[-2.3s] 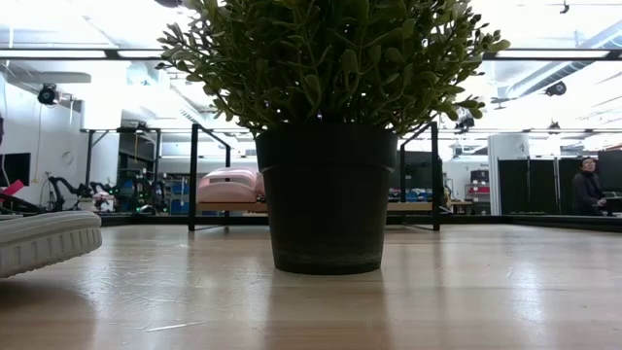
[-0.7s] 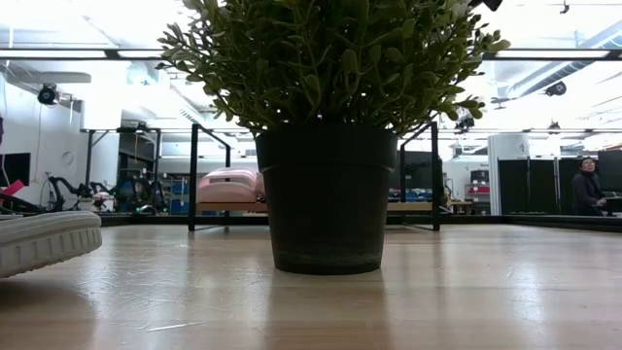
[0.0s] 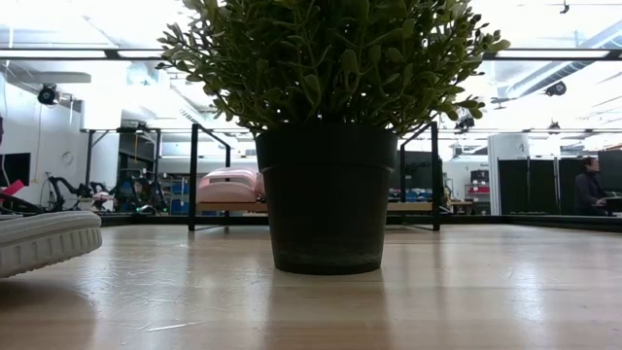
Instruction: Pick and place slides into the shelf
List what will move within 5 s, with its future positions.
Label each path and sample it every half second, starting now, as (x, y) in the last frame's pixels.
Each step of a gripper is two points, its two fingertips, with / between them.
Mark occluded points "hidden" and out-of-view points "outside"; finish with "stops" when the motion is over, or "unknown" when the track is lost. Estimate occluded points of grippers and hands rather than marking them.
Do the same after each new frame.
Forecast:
left gripper: outside outside outside outside outside (268, 32)/(292, 28) (270, 41)/(294, 36) (272, 49)/(296, 44) (272, 53)/(296, 49) (272, 58)/(296, 53) (272, 63)/(296, 58)

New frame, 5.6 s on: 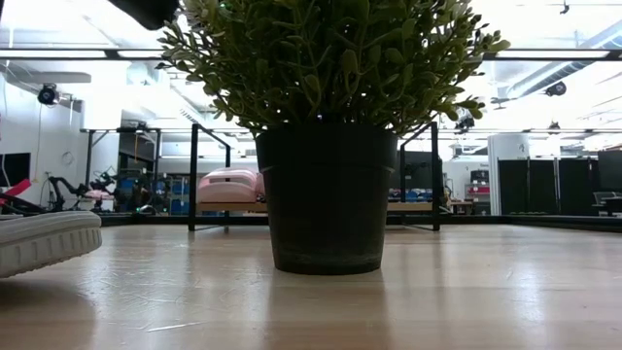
left gripper: (267, 63)/(292, 58) (276, 83)/(301, 79) (287, 107)/(311, 105) (292, 122)/(317, 121) (298, 137)/(322, 136) (301, 147)/(326, 147) (301, 149)/(326, 149) (302, 153)/(326, 153) (304, 160)/(328, 160) (305, 166)/(329, 166) (306, 171)/(330, 171)

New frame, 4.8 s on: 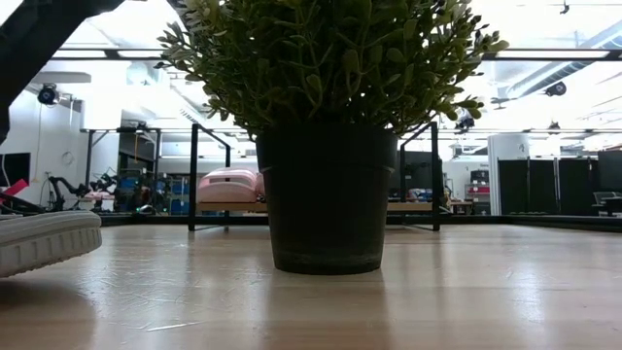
left gripper: (306, 170)/(330, 170) (306, 173)/(330, 173) (306, 175)/(330, 175) (306, 177)/(330, 177) (301, 179)/(335, 179) (295, 180)/(340, 180) (287, 180)/(335, 180) (287, 160)/(335, 160) (287, 151)/(335, 151) (283, 130)/(332, 130) outside

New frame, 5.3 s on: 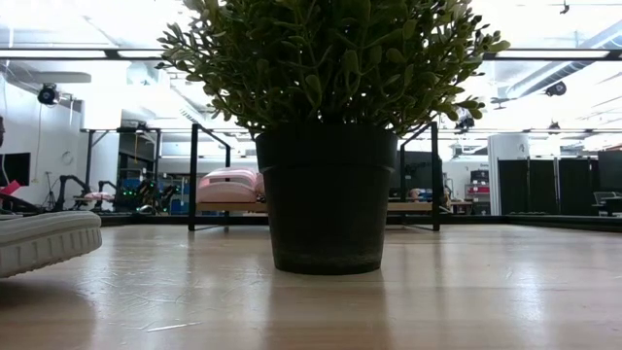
right gripper: outside outside outside outside (355, 89)/(378, 89) (356, 133)/(377, 133) (359, 157)/(377, 157) (363, 171)/(379, 171) (367, 181)/(381, 181) (366, 184)/(380, 184) (364, 187)/(378, 187)

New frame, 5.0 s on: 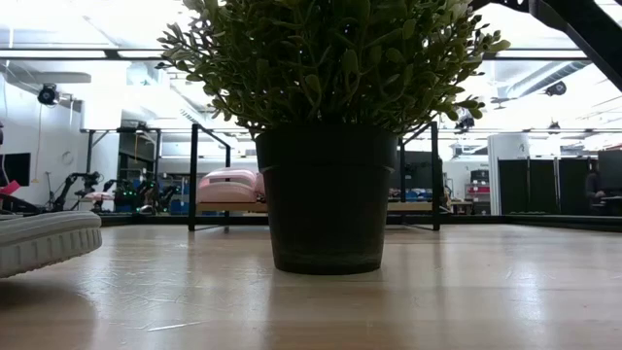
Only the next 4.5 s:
black metal and wood shelf: (314, 177) (314, 177) (314, 177) (314, 177) (314, 177) (313, 177) (307, 177) (300, 177) stops
pink slide: (228, 186) (228, 186) (228, 186) (228, 186) (228, 186) (227, 186) (220, 186) (212, 186) stops
pink slide: (281, 185) (281, 185) (281, 185) (281, 185) (281, 185) (279, 184) (271, 183) (262, 182) stops
right gripper: (364, 187)/(378, 187) (363, 187)/(377, 187) (362, 187)/(375, 187) (362, 187)/(375, 187) (355, 187)/(368, 187) (348, 188)/(361, 188) (339, 188)/(353, 188) (334, 187)/(348, 187) (338, 184)/(351, 184) (340, 183)/(354, 183)

